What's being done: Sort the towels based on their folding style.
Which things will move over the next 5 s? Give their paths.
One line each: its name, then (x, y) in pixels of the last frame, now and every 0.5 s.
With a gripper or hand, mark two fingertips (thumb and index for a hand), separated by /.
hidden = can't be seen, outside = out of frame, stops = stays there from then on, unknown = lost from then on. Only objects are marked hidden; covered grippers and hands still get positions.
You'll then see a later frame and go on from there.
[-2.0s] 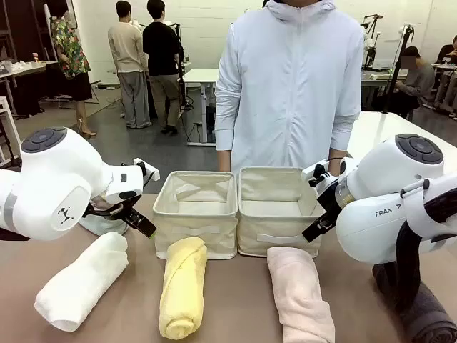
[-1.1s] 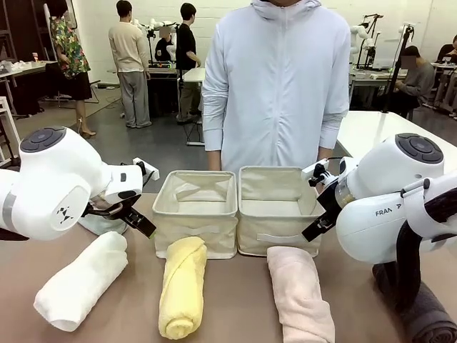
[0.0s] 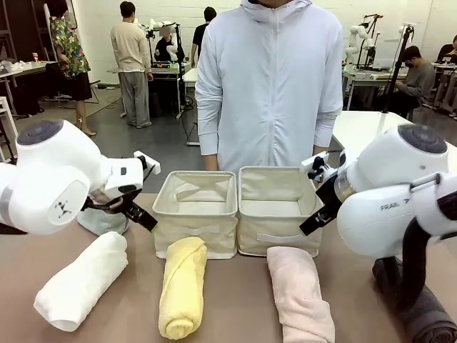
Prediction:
white rolled towel: (82, 282) (82, 282) (82, 282) (82, 282) (82, 282) (82, 282) (82, 282) (82, 282) (83, 283) (85, 262) (114, 223)
hand on the left: (218, 191)/(214, 200) (217, 192)/(213, 201) (217, 193)/(213, 202) (217, 193)/(213, 202) (217, 193)/(213, 202) (220, 188)/(216, 198) (229, 167)/(224, 175) (187, 169)/(170, 175) (112, 273)/(63, 277) (104, 274)/(51, 275) (135, 230)/(87, 223)
hand on the right: (309, 189)/(311, 199) (306, 200)/(308, 210) (306, 201)/(308, 211) (306, 202)/(308, 212) (305, 201)/(307, 211) (304, 201)/(306, 211) (301, 200)/(303, 210) (297, 196)/(299, 206) (291, 188)/(293, 198) (291, 188)/(293, 198) (297, 193)/(299, 203)
robot's left gripper: (153, 230)/(131, 214) (141, 176)/(117, 162) (122, 133)/(96, 116) (122, 137)/(97, 121) (102, 121)/(96, 109) (21, 81)/(43, 76) (19, 94)/(40, 94) (26, 99)/(45, 99) stops
robot's right gripper: (328, 218)/(303, 234) (380, 169)/(347, 184) (423, 113)/(381, 134) (426, 116)/(384, 136) (432, 120)/(424, 126) outside outside outside stops

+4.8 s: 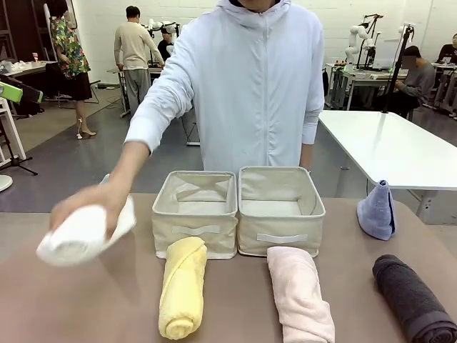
white rolled towel: (87, 228) (154, 215) (221, 203) (274, 194) (275, 198) stops
hand on the left: (109, 237)/(53, 229) (173, 218)/(138, 215) (236, 199)/(224, 201) (283, 179)/(288, 184) (263, 151)/(265, 158) (231, 166)/(230, 175) (196, 193)/(191, 202) (196, 193)/(191, 202) (201, 193)/(197, 202) (214, 191)/(210, 200) (214, 191)/(209, 200)
hand on the right: (295, 192)/(297, 202) (300, 195)/(302, 205) (305, 197)/(307, 207) (308, 198)/(310, 208) (303, 197)/(305, 207) (296, 193)/(298, 203) (288, 188)/(291, 198) (290, 188)/(292, 198) (294, 191)/(296, 201) (306, 198)/(308, 208) (309, 198)/(311, 208)
robot's left gripper: (23, 98)/(42, 98) (24, 99)/(43, 99) (96, 140)/(91, 133) (105, 159)/(92, 153) (105, 160)/(92, 154) (72, 179)/(76, 167) (84, 171)/(100, 161) (96, 174)/(112, 166) (95, 172)/(111, 164) (94, 174)/(112, 165) (98, 183)/(115, 172)

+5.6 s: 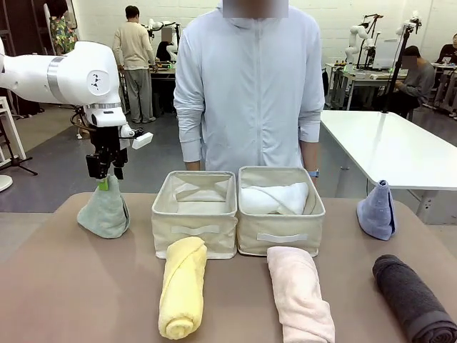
pink rolled towel: (300, 297) (300, 297) (300, 297) (300, 297) (300, 297) (300, 297) (297, 283) (287, 215) (279, 183) (276, 203) (276, 208)
green triangular folded towel: (105, 209) (105, 209) (101, 206) (86, 185) (80, 163) (81, 165) (89, 163) (133, 155) (167, 153) (168, 153) (187, 157)
hand on the left: (200, 193)/(196, 202) (200, 193)/(196, 203) (204, 192)/(200, 201) (220, 182)/(216, 191) (262, 171)/(257, 182) (309, 258)/(292, 289) (308, 273)/(289, 303) (300, 202)/(299, 221) (296, 170)/(304, 182) (289, 197)/(298, 209) (278, 157)/(278, 164)
hand on the right: (303, 193)/(306, 203) (296, 192)/(298, 202) (301, 197)/(303, 207) (306, 200)/(308, 210) (307, 199)/(310, 209) (309, 192)/(312, 203) (311, 191)/(314, 202) (313, 194)/(315, 204) (313, 197)/(315, 207) (311, 199)/(313, 209) (308, 198)/(310, 208)
robot's left gripper: (112, 188)/(113, 187) (111, 189)/(113, 189) (110, 189)/(113, 187) (88, 160)/(90, 158) (85, 132)/(87, 131) (85, 133)/(87, 132) (89, 132)/(91, 131) (143, 116)/(144, 115) (179, 125)/(180, 123) (175, 122)/(176, 120) (192, 126)/(192, 125)

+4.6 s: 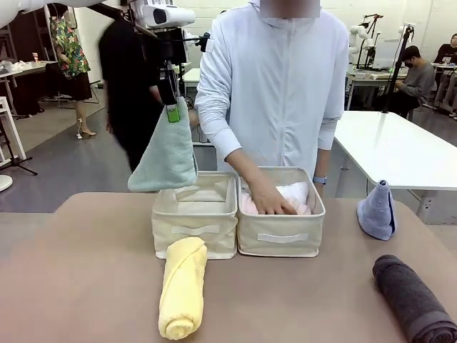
green triangular folded towel: (167, 152) (191, 159) (199, 178) (203, 195) (205, 204) (206, 206) stops
hand on the left: (287, 203)/(296, 214) (276, 145)/(273, 152) (214, 184)/(210, 193) (200, 193)/(196, 202) (201, 192)/(197, 202) (200, 193)/(196, 202) (211, 192)/(207, 202) (213, 192)/(209, 201) (215, 191)/(211, 200) stops
hand on the right: (311, 199)/(313, 209) (308, 197)/(310, 207) (299, 193)/(302, 203) (294, 191)/(296, 201) (297, 193)/(299, 203) (294, 191)/(296, 201) (302, 197)/(304, 207) (310, 184)/(311, 193) (318, 171)/(317, 180) (326, 159)/(323, 166) (350, 201)/(368, 204)
robot's left gripper: (176, 122)/(176, 121) (199, 129)/(199, 127) (212, 146)/(211, 145) (213, 171)/(213, 169) (214, 190)/(214, 189) (215, 196)/(214, 189) (213, 192)/(213, 184) (212, 189)/(213, 180) (178, 164)/(191, 157) (112, 166)/(129, 151) (109, 182)/(122, 167)

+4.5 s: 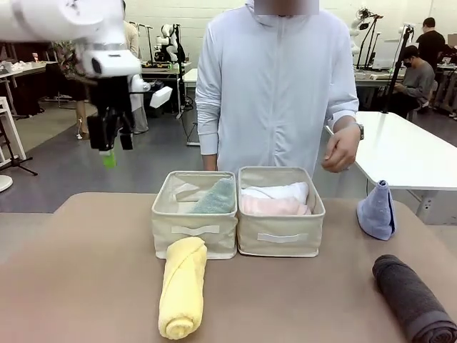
dark gray rolled towel: (415, 302) (415, 294) (415, 286) (416, 278) (367, 254) (318, 229) (279, 210) hidden hidden hidden hidden
hand on the left: (217, 190)/(213, 199) (217, 188)/(213, 198) (217, 187)/(212, 196) (216, 185)/(212, 194) (217, 186)/(213, 195) (217, 187)/(213, 196) (217, 188)/(213, 197) (214, 189)/(210, 198) (209, 190)/(204, 200) (202, 192)/(198, 201) (199, 193)/(195, 202)
hand on the right: (326, 159)/(323, 166) (350, 201)/(368, 204) (375, 244)/(412, 242) (399, 287)/(456, 280) (349, 258)/(391, 257) (300, 230)/(325, 234) (261, 209)/(274, 217) (269, 214)/(278, 224) (277, 196)/(283, 206) (284, 170)/(288, 180) (292, 189)/(294, 199)
robot's left gripper: (112, 166)/(129, 151) (109, 182)/(122, 167) (108, 179)/(122, 165) (83, 152)/(102, 137) outside/(22, 114) outside outside stops
robot's right gripper: outside outside outside outside outside outside outside outside (398, 151)/(372, 153) (401, 155)/(376, 156) (412, 161)/(374, 162)

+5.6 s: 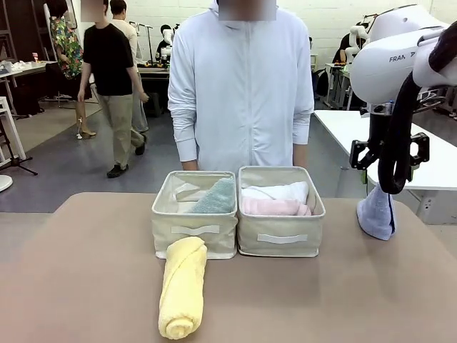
yellow rolled towel: (183, 288) (183, 288) (183, 288) (183, 288) (183, 288) (183, 288) (183, 288) (183, 288) (183, 288) (184, 289) (186, 270)
blue triangular folded towel: (377, 212) (377, 212) (377, 212) (377, 212) (377, 212) (376, 212) (381, 209) (394, 200) (406, 191) (415, 184) (417, 184)
hand on the left: (199, 193)/(194, 202) (201, 193)/(197, 202) (201, 194)/(197, 203) (197, 196)/(193, 205) (199, 195)/(195, 205) (201, 195)/(197, 204) (210, 188)/(205, 197) (218, 174)/(212, 183) (226, 161)/(218, 169) (201, 281)/(164, 307) (202, 257)/(163, 279)
hand on the right: (291, 190)/(293, 200) (295, 193)/(297, 203) (295, 195)/(297, 205) (293, 195)/(295, 205) (295, 194)/(297, 204) (295, 194)/(297, 204) (300, 197)/(302, 207) (301, 199)/(303, 209) (302, 201)/(304, 211) (303, 194)/(306, 204) (306, 194)/(308, 204)
robot's right gripper: (407, 180)/(365, 183) (409, 178)/(367, 181) (401, 178)/(363, 176) (396, 185)/(361, 178) (391, 195)/(356, 188) (376, 197)/(373, 196) (382, 196)/(370, 195) (384, 195)/(380, 194) (430, 168)/(424, 168) outside/(451, 157) (453, 156)/(447, 157)

